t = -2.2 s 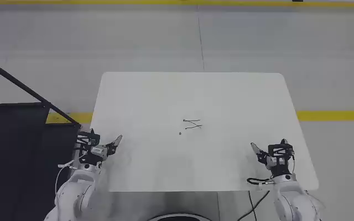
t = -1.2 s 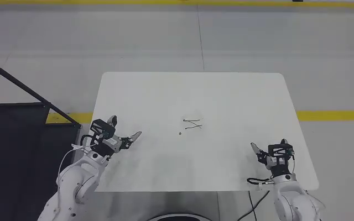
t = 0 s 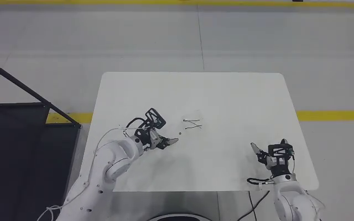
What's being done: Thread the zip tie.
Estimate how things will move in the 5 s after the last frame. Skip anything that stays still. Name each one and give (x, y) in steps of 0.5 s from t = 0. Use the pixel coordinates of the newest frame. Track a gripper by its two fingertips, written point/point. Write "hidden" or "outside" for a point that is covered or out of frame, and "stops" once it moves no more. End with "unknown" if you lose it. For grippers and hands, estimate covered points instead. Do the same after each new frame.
robot's left gripper: (157, 117)/(179, 141) (155, 114)/(179, 135) (154, 113)/(178, 134) (162, 116)/(188, 134) (161, 117)/(189, 128) (162, 119)/(191, 122) (166, 121)/(192, 119) (175, 119)/(189, 117) (177, 119)/(188, 117) (181, 119)/(187, 118) (183, 118)/(185, 118)

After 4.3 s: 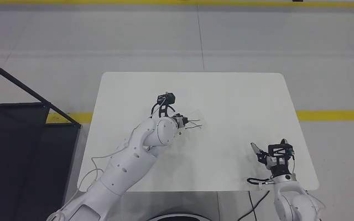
black zip tie: (191, 120) (191, 120) (191, 119) (191, 119) (192, 120) (192, 121) (195, 124) (198, 127) (204, 132) (207, 137) (208, 138)
robot's left gripper: (179, 119)/(187, 117) (182, 118)/(186, 118) (183, 118)/(183, 118) (181, 116)/(182, 116) (182, 117)/(182, 117) (182, 118)/(182, 118) (185, 120)/(185, 120) (185, 121)/(185, 121) (194, 127)/(194, 127) (197, 131)/(197, 131) (198, 132)/(198, 132)
robot's right gripper: (250, 144)/(285, 140) (250, 144)/(285, 140) (250, 144)/(285, 140) (250, 144)/(285, 140) (249, 144)/(284, 139) (236, 152)/(269, 137) (216, 160)/(241, 137) (202, 165)/(215, 142) (209, 154)/(216, 138) (210, 149)/(213, 139) (208, 143)/(209, 140)

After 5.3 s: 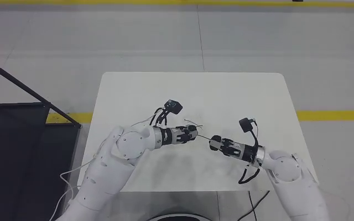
black zip tie: (209, 139) (210, 137) (216, 129) (218, 127) (218, 124) (218, 124) (217, 124) (216, 125) stops
robot's left gripper: (198, 132)/(198, 132) (192, 126)/(203, 131) (188, 123)/(206, 127) (191, 125)/(212, 129) (197, 124)/(216, 128) (207, 121)/(215, 122) (208, 120)/(214, 120) (210, 119)/(213, 119) (210, 119)/(214, 120) (210, 120)/(215, 120) (213, 120)/(214, 120)
robot's right gripper: (209, 141)/(209, 141) (210, 139)/(210, 139) (217, 131)/(217, 131) (218, 129)/(218, 129) (218, 127)/(218, 127) (219, 126)/(219, 126) (217, 126)/(217, 126) stops

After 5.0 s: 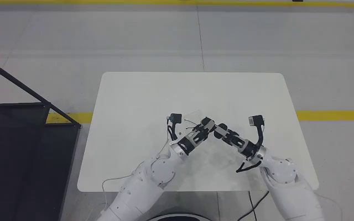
black zip tie: (215, 127) (213, 130) (211, 134) (204, 136) (196, 131) (177, 125) (164, 122) stops
robot's left gripper: (213, 120)/(214, 120) (213, 119)/(213, 119) (209, 120)/(210, 120) (205, 131)/(206, 131) (199, 128)/(199, 128) (168, 117)/(168, 117) (162, 116)/(162, 116) (159, 114)/(160, 114) stops
robot's right gripper: (215, 127)/(215, 127) (215, 126)/(215, 126) (244, 128)/(235, 127) (248, 131)/(237, 129) (245, 131)/(236, 129) (205, 148)/(222, 130) (199, 148)/(221, 129) (178, 150)/(201, 125) (178, 149)/(200, 124) (179, 139)/(196, 120) (183, 133)/(193, 122)

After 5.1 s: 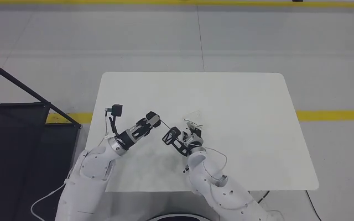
black zip tie: (163, 122) (163, 122) (163, 122) (173, 131) (183, 141) (186, 146) (189, 147) (190, 148) stops
black zip tie: (194, 127) (193, 127) (192, 125) (200, 124) (206, 126) (204, 130) (202, 133) (200, 135) (199, 136) (199, 136) (197, 133)
robot's left gripper: (159, 115)/(159, 115) (159, 115)/(159, 115) (159, 115)/(159, 115) (172, 124)/(172, 124) (185, 137)/(185, 137) (188, 139)/(188, 139) (192, 139)/(192, 139) (195, 140)/(195, 140) stops
robot's right gripper: (183, 132)/(193, 121) (183, 128)/(189, 122) (187, 123)/(187, 123) (195, 119)/(196, 119) (207, 123)/(207, 123) (202, 126)/(203, 126) (204, 138)/(204, 138) (200, 139)/(201, 138) (197, 138)/(198, 137) stops

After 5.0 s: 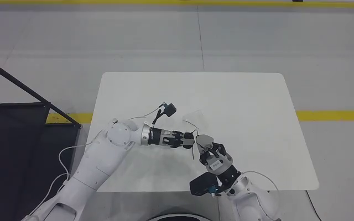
black zip tie: (197, 133) (196, 136) (197, 137) (197, 138) (197, 138) (199, 136) (198, 139) (197, 141) stops
robot's right gripper: (196, 136)/(196, 136) (195, 137)/(196, 136) (198, 137)/(198, 137) (197, 138)/(197, 137) (197, 138)/(197, 138) (199, 137)/(199, 136) (196, 139)/(196, 139) (196, 144)/(196, 144) (194, 145)/(195, 144) stops

